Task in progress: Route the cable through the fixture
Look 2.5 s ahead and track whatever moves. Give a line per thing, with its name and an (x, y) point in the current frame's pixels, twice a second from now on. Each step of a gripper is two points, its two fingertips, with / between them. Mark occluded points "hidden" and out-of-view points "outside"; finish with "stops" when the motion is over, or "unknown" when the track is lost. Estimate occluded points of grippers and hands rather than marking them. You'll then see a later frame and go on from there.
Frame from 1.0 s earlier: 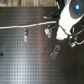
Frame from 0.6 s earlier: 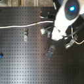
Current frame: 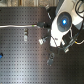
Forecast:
white cable with colored markers: (45, 26) (45, 26) (44, 27) (44, 28) (44, 29) (44, 29)
robot's right gripper: (54, 32)/(54, 31) (53, 32)/(54, 31) (47, 31)/(47, 30) (44, 34)/(44, 33) (45, 33)/(45, 33) (45, 33)/(45, 32)

